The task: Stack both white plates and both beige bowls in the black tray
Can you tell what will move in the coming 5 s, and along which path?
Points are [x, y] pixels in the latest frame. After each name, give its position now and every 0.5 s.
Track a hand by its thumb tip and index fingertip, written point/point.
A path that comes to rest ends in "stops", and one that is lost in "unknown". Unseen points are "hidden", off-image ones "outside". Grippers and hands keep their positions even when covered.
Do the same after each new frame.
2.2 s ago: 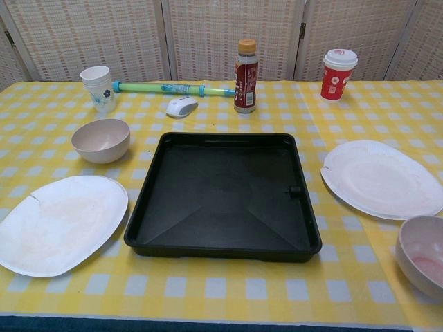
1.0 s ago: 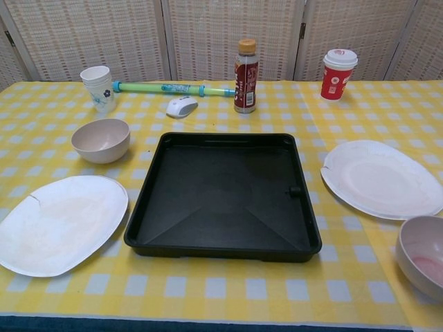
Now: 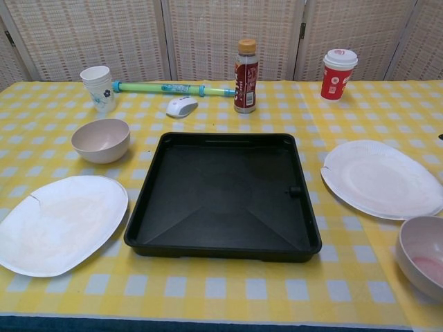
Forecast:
white paper plate: [384, 180] [384, 180] [384, 179] [383, 173] [381, 152] [336, 131] [253, 135] [224, 152] [224, 169] [228, 182] [229, 188]
right robot hand: [442, 211]/[442, 190] [441, 211]/[428, 197] [432, 209]/[419, 198] [425, 195]/[418, 188] [424, 148]/[420, 140] [383, 107]/[378, 98] [286, 111]/[280, 102] [256, 132]/[249, 123] [265, 159]/[246, 132] [282, 181]/[245, 117] [292, 190]/[252, 118]

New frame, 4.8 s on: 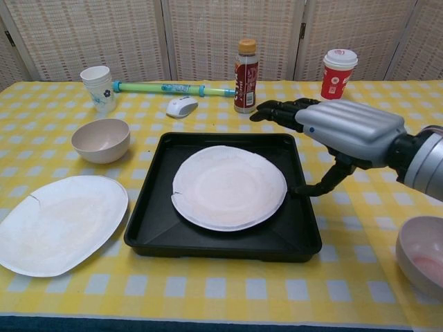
white paper plate: [60, 225] [60, 225] [60, 225] [60, 225] [60, 225] [60, 225] [60, 225] [61, 223] [63, 218] [49, 189] [62, 159]
left robot hand: outside outside outside outside outside [0, 282]/[3, 256] [12, 278]/[22, 253] [20, 267]/[25, 249] [22, 256]/[20, 248] outside [14, 183]/[6, 177]

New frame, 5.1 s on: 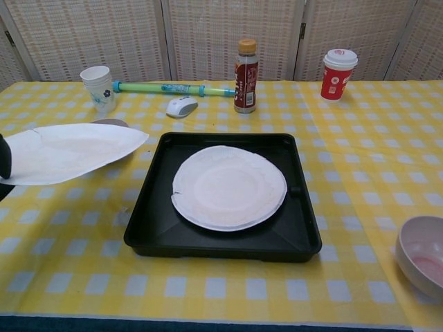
white paper plate: [66, 154] [142, 156] [190, 143] [228, 160] [238, 172] [238, 184] stops
left robot hand: [14, 183]/[6, 177] [99, 178]/[94, 171] [154, 164]/[152, 156] [197, 176]/[195, 169] [217, 185]/[232, 162] [212, 216]/[246, 150] [141, 180]/[172, 114] outside outside outside outside
right robot hand: outside outside outside outside outside outside outside outside [391, 161]/[361, 113] [418, 195]/[383, 144] outside

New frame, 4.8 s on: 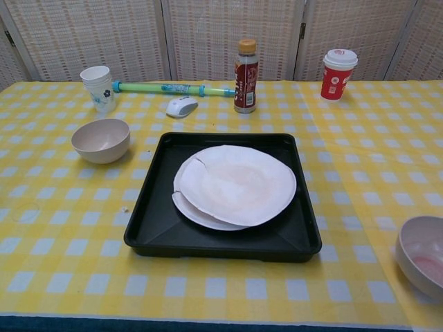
beige bowl with pink stain: [436, 257] [436, 257] [434, 255] [420, 231] [383, 178] [298, 160] [239, 154] [228, 162] [239, 165] stops
right robot hand: outside outside [442, 268]/[442, 256] [442, 247]/[442, 237] [424, 184]/[421, 175] [331, 159]/[324, 152] [265, 149]/[256, 144] [255, 164]/[241, 152] [275, 175]/[240, 130] outside outside

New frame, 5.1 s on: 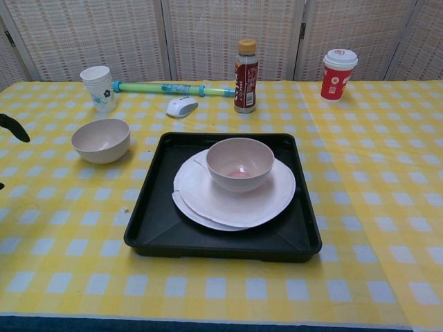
beige bowl: [101, 140] [101, 140] [101, 140] [101, 140] [105, 141] [126, 143] [165, 138] [196, 129] [227, 142] [242, 156] [239, 158]
left robot hand: [3, 185]/[28, 140] [62, 154]/[71, 132] [87, 152]/[94, 135] [95, 158]/[102, 144] [98, 157]/[100, 148] [109, 152]/[111, 143] [141, 153]/[143, 142] [176, 145]/[178, 134] [203, 150]/[205, 140] [222, 165]/[225, 155] [223, 177]/[232, 150]

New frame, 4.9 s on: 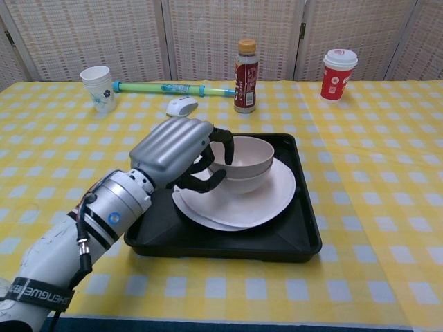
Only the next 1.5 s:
left robot hand: [224, 172]/[228, 163] [184, 186]/[208, 107] [46, 169]/[68, 85] outside

